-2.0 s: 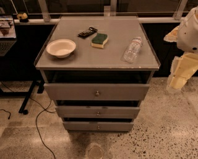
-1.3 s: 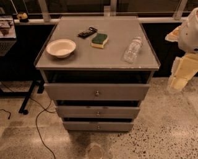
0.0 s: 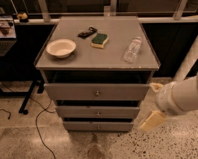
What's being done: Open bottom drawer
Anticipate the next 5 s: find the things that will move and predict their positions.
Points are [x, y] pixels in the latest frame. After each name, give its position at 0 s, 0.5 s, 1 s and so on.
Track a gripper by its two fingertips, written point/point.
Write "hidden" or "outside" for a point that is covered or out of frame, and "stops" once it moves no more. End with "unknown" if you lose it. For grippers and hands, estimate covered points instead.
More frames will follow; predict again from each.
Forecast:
white robot gripper with yellow fingers: [150, 84]/[141, 130] [141, 97]/[131, 137] [137, 101]/[128, 139] [136, 104]/[126, 141] [134, 109]/[123, 142] [132, 114]/[120, 143] [130, 117]/[117, 143] [128, 119]/[117, 141] [123, 124]/[117, 135] [121, 127]/[119, 131] [122, 127]/[121, 130]

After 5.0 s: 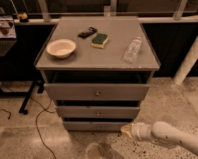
white robot gripper with yellow fingers: [122, 127]/[121, 130] [124, 130]/[123, 132] [125, 134]/[124, 136] [126, 136]/[125, 138] [126, 136]/[125, 138] [125, 133]/[124, 135] [123, 127]/[122, 129] [121, 125]/[120, 127] [121, 123]/[120, 125] [122, 121]/[120, 123] [122, 120]/[121, 121]

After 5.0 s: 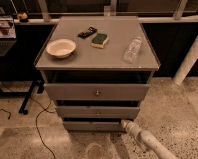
gray wooden drawer with knob: [98, 124] [98, 124] [98, 124] [98, 124] [98, 125] [98, 125] [98, 126] [98, 128] [98, 128] [98, 128] [98, 129]
white robot gripper with yellow fingers: [122, 120]/[121, 121] [122, 119]/[121, 120] [122, 119]/[121, 120] [123, 119]/[121, 120] [122, 119]/[121, 121] [122, 120]/[121, 121] [123, 120]/[122, 121] [123, 122]/[122, 123] [121, 122]/[120, 124] [120, 123]/[119, 125] [121, 125]/[120, 127]

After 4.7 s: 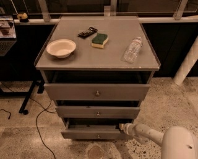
gray wooden drawer with knob: [98, 129] [98, 130] [98, 130] [98, 130] [98, 131] [98, 132] [98, 135] [98, 137] [98, 139] stops
white robot gripper with yellow fingers: [120, 124]/[119, 126] [121, 126]/[120, 128] [121, 127]/[120, 129] [122, 128]/[121, 130] [121, 130]/[120, 132] [119, 132]/[118, 134] [118, 137]/[117, 139] [118, 142]/[117, 144] [119, 144]/[118, 146] [120, 145]/[119, 147] [122, 144]/[121, 146]

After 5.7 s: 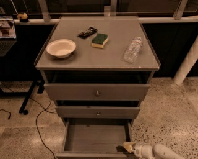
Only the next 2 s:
white robot gripper with yellow fingers: [124, 143]/[123, 145] [126, 143]/[125, 145] [127, 143]/[126, 145] [127, 143]/[124, 145] [131, 142]/[121, 147]

